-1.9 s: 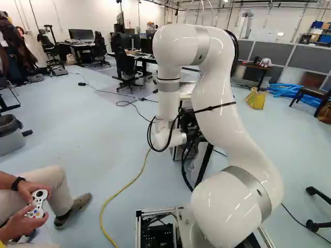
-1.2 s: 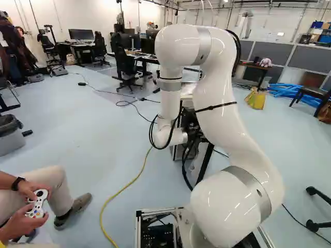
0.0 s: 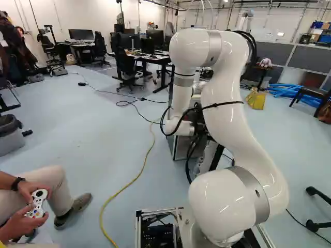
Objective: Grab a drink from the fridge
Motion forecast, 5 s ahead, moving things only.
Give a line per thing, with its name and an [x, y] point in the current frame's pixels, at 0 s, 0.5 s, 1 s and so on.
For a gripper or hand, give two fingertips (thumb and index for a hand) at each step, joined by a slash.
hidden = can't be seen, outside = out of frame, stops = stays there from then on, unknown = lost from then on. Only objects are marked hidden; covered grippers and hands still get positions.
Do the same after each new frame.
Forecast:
mini fridge door: [216, 146] [221, 147] [227, 147] [233, 146] [239, 145] [243, 144] [246, 142] stops
hand on the left: [31, 202]/[50, 197] [31, 202]/[50, 197] [31, 202]/[50, 197] [31, 202]/[50, 197] [31, 202]/[50, 197] [30, 202]/[50, 197] [29, 202]/[49, 198] [28, 202]/[49, 198] [27, 202]/[49, 198] stops
robot's right gripper: [226, 124]/[238, 140] [234, 124]/[242, 142] [241, 124]/[247, 141] [248, 123]/[251, 141] [254, 123]/[254, 141] [261, 122]/[259, 139] [262, 122]/[261, 140] [257, 117]/[264, 135] [252, 113]/[266, 129] [247, 110]/[265, 124] [240, 111]/[260, 123]

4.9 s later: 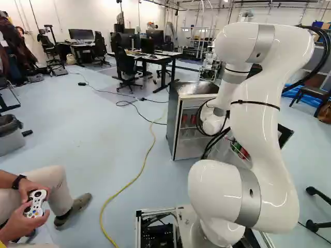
hand on the left: [24, 202]/[48, 198] [24, 202]/[48, 198] [26, 201]/[48, 198] [28, 200]/[48, 198] [29, 199]/[48, 197] [32, 198]/[49, 196] [39, 197]/[55, 195] [46, 196]/[61, 193] [61, 193]/[73, 188] [61, 194]/[75, 192] [61, 194]/[75, 191]
hand on the right: [30, 203]/[48, 211] [30, 203]/[48, 210] [30, 203]/[49, 210] [30, 203]/[49, 210] [29, 204]/[49, 210] [31, 204]/[50, 209] [39, 202]/[56, 207] [46, 199]/[63, 206] [60, 198]/[76, 203] stops
robot's right gripper: [241, 111]/[261, 123] [232, 115]/[253, 124] [223, 119]/[244, 127] [212, 122]/[232, 127] [199, 126]/[217, 129] [191, 131]/[208, 133] [191, 133]/[207, 135] [190, 134]/[205, 136] [188, 133]/[203, 133] [188, 130]/[202, 130] [188, 127]/[202, 127]

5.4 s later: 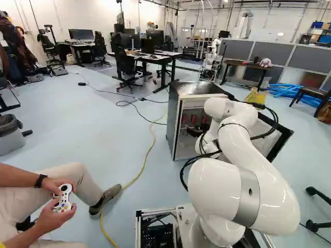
robot's right gripper: [187, 126]/[201, 125] [187, 126]/[200, 125] [188, 125]/[198, 124] [188, 125]/[198, 124] [188, 124]/[197, 123] [189, 122]/[198, 121] [189, 123]/[198, 122] [189, 123]/[198, 122] [189, 121]/[197, 119] [188, 119]/[197, 118] [189, 118]/[195, 117]

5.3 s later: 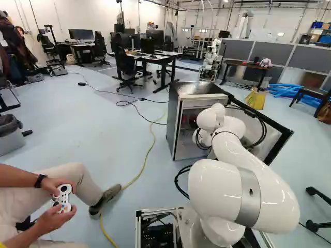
red soda can: [193, 120] [193, 120] [195, 120] [197, 120] [199, 119] [201, 119] [203, 118] [204, 117] [205, 116] [206, 113] [207, 109]
robot's right gripper: [190, 118]/[194, 117] [190, 119]/[195, 118] [192, 119]/[196, 118] [194, 118]/[198, 118] [195, 118]/[200, 118] [197, 118]/[203, 118] [200, 118]/[205, 118] [201, 117]/[206, 117] [201, 114]/[207, 114] [202, 110]/[208, 110] [203, 105]/[209, 105]

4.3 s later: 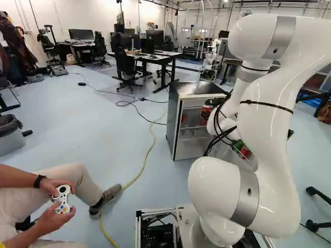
red soda can: [206, 115] [207, 111] [208, 106] [208, 100] [208, 95] [207, 90] [207, 88] [205, 86] [204, 85] stops
hand on the left: [57, 196]/[73, 193] [57, 196]/[73, 193] [57, 196]/[73, 192] [57, 196]/[73, 192] [57, 196]/[73, 192] [57, 196]/[73, 192] [57, 196]/[73, 192] [58, 195]/[73, 192] [58, 196]/[73, 192] [59, 193]/[72, 191] [62, 190]/[72, 191]
robot's right gripper: [202, 112]/[208, 111] [203, 107]/[209, 107] [204, 103]/[210, 102] [204, 97]/[210, 96] [203, 92]/[210, 91] [203, 87]/[209, 86] [203, 84]/[209, 83] [201, 86]/[207, 84] [200, 84]/[205, 83] stops

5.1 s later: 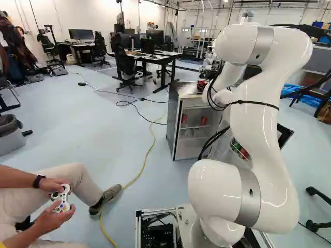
hand on the left: [63, 191]/[72, 191] [62, 191]/[72, 191] [56, 195]/[72, 191] [54, 197]/[72, 192] [54, 197]/[72, 192] [54, 198]/[72, 192] [55, 198]/[72, 192] [56, 197]/[72, 192] [57, 196]/[72, 192] [56, 197]/[72, 192] [55, 198]/[72, 192]
hand on the right: [59, 202]/[73, 205] [64, 209]/[73, 205] [63, 208]/[73, 205] [62, 205]/[73, 206] [59, 203]/[73, 207] stops
robot's right gripper: [198, 85]/[203, 84] [197, 87]/[203, 86] [194, 87]/[207, 86] [195, 90]/[211, 88] [198, 89]/[215, 88] [205, 90]/[224, 89] [215, 93]/[236, 93] [222, 95]/[244, 96] [225, 95]/[248, 97] [232, 92]/[255, 94] [241, 90]/[266, 94]

